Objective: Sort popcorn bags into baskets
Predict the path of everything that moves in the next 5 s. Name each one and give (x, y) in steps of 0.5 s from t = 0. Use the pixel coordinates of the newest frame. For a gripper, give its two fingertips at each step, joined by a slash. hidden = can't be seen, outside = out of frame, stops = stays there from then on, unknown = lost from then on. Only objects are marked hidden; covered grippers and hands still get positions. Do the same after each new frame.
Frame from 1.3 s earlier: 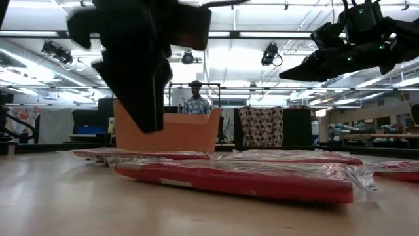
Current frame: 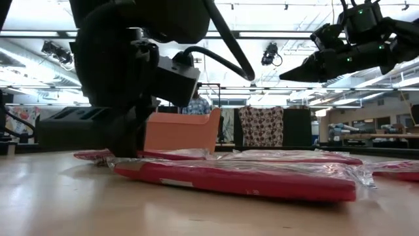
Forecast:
red popcorn bag: (141, 155) (151, 135) (161, 115) (167, 106) hidden hidden hidden hidden hidden hidden hidden
red popcorn bag: (283, 155) (283, 155) (283, 155) (283, 155) (283, 155) (283, 155) (283, 155) (277, 154) (234, 154) (182, 155) (182, 155)
robot's left gripper: (138, 160)/(132, 169) (144, 111)/(143, 111) (174, 60)/(174, 60) (166, 97)/(166, 97) (170, 108)/(171, 110) (239, 84)/(243, 83) (249, 114)/(256, 115) (267, 135)/(274, 138) (194, 149)/(198, 153) (200, 129)/(209, 134) (191, 146)/(202, 159)

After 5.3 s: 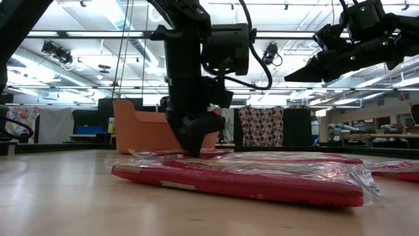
red popcorn bag: (182, 155) (187, 120) (190, 95) (182, 106) (175, 116) (170, 123) stops
red popcorn bag: (291, 159) (291, 159) (291, 159) (291, 159) (291, 159) (291, 159) (291, 159) (249, 157) (216, 155) (211, 155) (210, 154)
robot's left gripper: (184, 153)/(192, 164) (190, 145)/(191, 145) (193, 80)/(194, 80) (177, 98)/(177, 98) (173, 110)/(174, 112) (219, 105)/(221, 106) (267, 121)/(271, 116) (234, 157)/(237, 158) (207, 141)/(209, 145) (234, 140)/(250, 146) (220, 153)/(231, 166)

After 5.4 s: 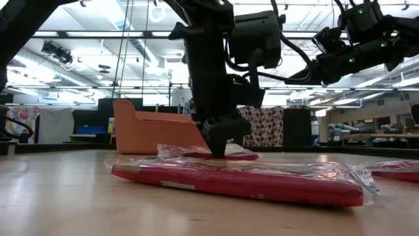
red popcorn bag: (209, 153) (207, 127) (184, 87) (164, 104) (169, 118) stops
red popcorn bag: (244, 181) (244, 181) (244, 181) (244, 181) (244, 181) (244, 181) (232, 173) (214, 160) (212, 158) (210, 155) (194, 137)
robot's left gripper: (217, 162)/(218, 164) (217, 114)/(217, 114) (193, 62)/(193, 62) (165, 98)/(165, 98) (178, 100)/(179, 102) (225, 92)/(224, 84) (208, 155)/(197, 146) (204, 145)/(206, 149) (216, 136)/(217, 144) (201, 153)/(193, 167) (202, 114)/(202, 114)

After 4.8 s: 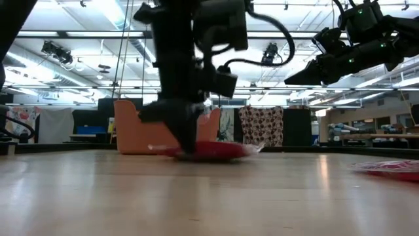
red popcorn bag: (206, 150) (177, 117) (158, 108) (162, 113) (164, 116) stops
red popcorn bag: (399, 170) (399, 170) (399, 170) (399, 170) (399, 170) (400, 170) (401, 170) (402, 170) (361, 166) (250, 156) (246, 155)
robot's left gripper: (193, 154)/(192, 155) (185, 73)/(185, 73) (151, 104)/(151, 104) (172, 90)/(176, 92) (176, 62)/(179, 62) (166, 55)/(169, 55) (147, 48)/(149, 45) (131, 34)/(130, 30) (117, 27)/(115, 22) (114, 36)/(112, 31) (110, 41)/(104, 36)
robot's right gripper: (284, 82)/(284, 82) (285, 83)/(284, 83) (284, 82)/(284, 82) (285, 82)/(284, 82) (282, 79)/(280, 81) (271, 93)/(270, 94) (312, 116)/(309, 118) outside (412, 168)/(413, 167) (235, 112)/(236, 110) (248, 156)/(247, 148)

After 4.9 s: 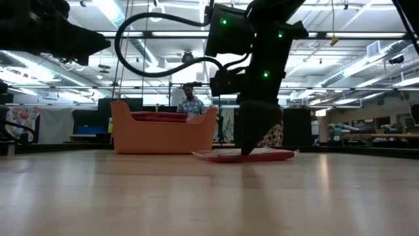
red popcorn bag: (246, 155) (245, 156) (245, 156) (247, 156) (223, 141) (174, 86) (158, 71) (158, 87) (162, 107) (162, 111) (162, 111)
robot's left gripper: (111, 44)/(107, 39) (115, 54)/(112, 51) (106, 49)/(102, 47) (102, 51)/(97, 48) (86, 32)/(78, 27) (48, 16)/(35, 9) (44, 7)/(30, 1) (79, 24)/(71, 18) (82, 26)/(74, 21) (107, 50)/(103, 47) (110, 49)/(107, 46)
robot's right gripper: (247, 155)/(246, 149) (270, 151)/(260, 142) (267, 151)/(260, 144) (271, 162)/(263, 155) (249, 149)/(249, 148) (186, 76)/(186, 76) (165, 64)/(165, 64) (169, 98)/(169, 98) (181, 80)/(184, 78) (197, 91)/(201, 90) (219, 99)/(223, 99)

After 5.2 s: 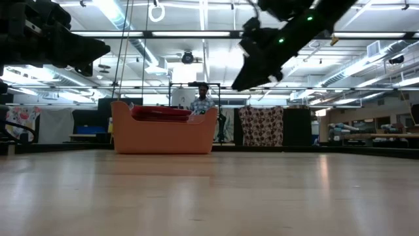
robot's left gripper: (110, 50)/(107, 46) (116, 56)/(115, 54) stops
robot's right gripper: (231, 90)/(236, 91) (263, 69)/(267, 72) (288, 60)/(290, 66) (308, 33)/(306, 42) (317, 34)/(314, 42) (318, 39)/(315, 47) stops

